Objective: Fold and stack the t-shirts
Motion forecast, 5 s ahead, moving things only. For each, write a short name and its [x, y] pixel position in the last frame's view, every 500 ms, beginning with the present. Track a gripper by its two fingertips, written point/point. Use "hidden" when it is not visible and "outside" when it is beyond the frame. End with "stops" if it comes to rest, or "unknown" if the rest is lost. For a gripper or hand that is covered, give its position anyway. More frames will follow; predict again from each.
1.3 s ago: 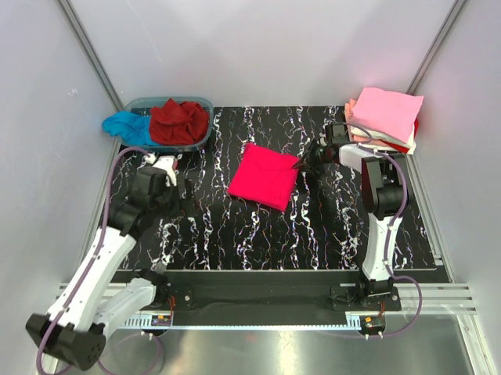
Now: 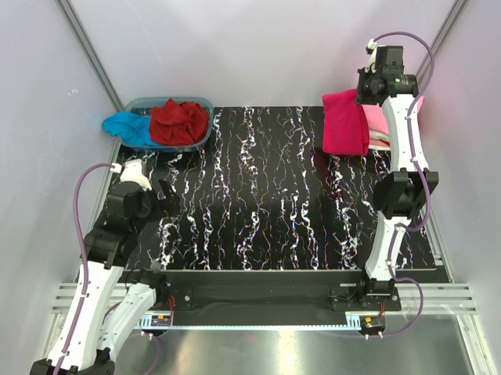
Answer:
folded crimson t-shirt: [345, 123] [362, 114] [378, 106] [389, 99] [391, 100] [392, 104] stops
robot's right gripper: [359, 100]/[359, 100] [390, 82]/[390, 82] [400, 82]/[400, 82] [419, 76]/[419, 76] [422, 79]/[422, 79] [421, 93]/[421, 93] [414, 96]/[421, 100] [427, 72]/[447, 88] [377, 39]/[402, 55] [262, 208]/[284, 207] [266, 212]/[286, 213]

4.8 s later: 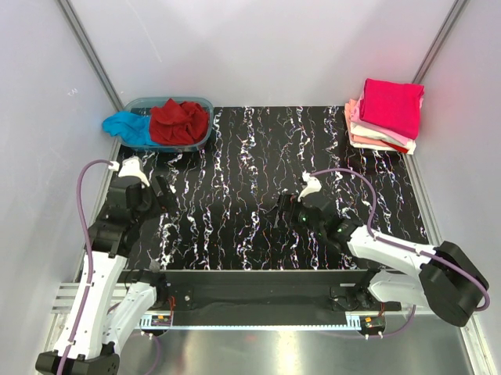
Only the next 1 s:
robot's right gripper: [266, 215]/[287, 215] [265, 213]/[286, 214] [274, 200]/[295, 204]

